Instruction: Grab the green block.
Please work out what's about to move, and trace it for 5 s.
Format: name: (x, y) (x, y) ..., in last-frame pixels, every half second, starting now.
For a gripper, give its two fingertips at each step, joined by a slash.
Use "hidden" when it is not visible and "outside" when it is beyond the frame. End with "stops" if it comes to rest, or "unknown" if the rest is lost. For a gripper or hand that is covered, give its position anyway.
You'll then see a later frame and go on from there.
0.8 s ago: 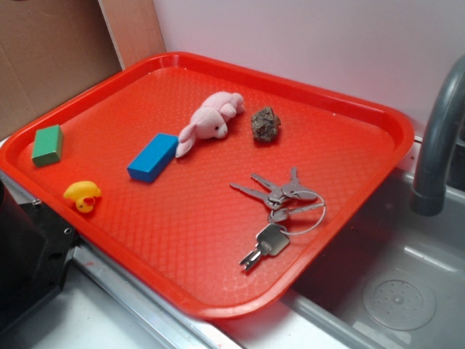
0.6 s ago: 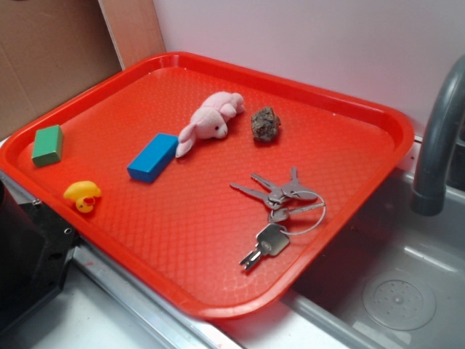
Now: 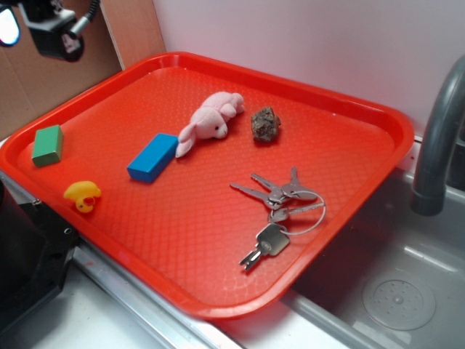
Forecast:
green block: (47, 145) (47, 145) (47, 145) (53, 144) (63, 139) (69, 136) (70, 135) (70, 135) (69, 135) (75, 129) (84, 113)
robot's right gripper: (13, 44)/(65, 55) (15, 107)/(71, 113) (7, 140)/(58, 138) (41, 158)/(88, 156) (58, 151)/(104, 152) (37, 140)/(89, 136) (29, 127)/(83, 115) (37, 124)/(88, 110) (50, 146)/(97, 131) (66, 139)/(101, 130) (89, 108)/(124, 105)

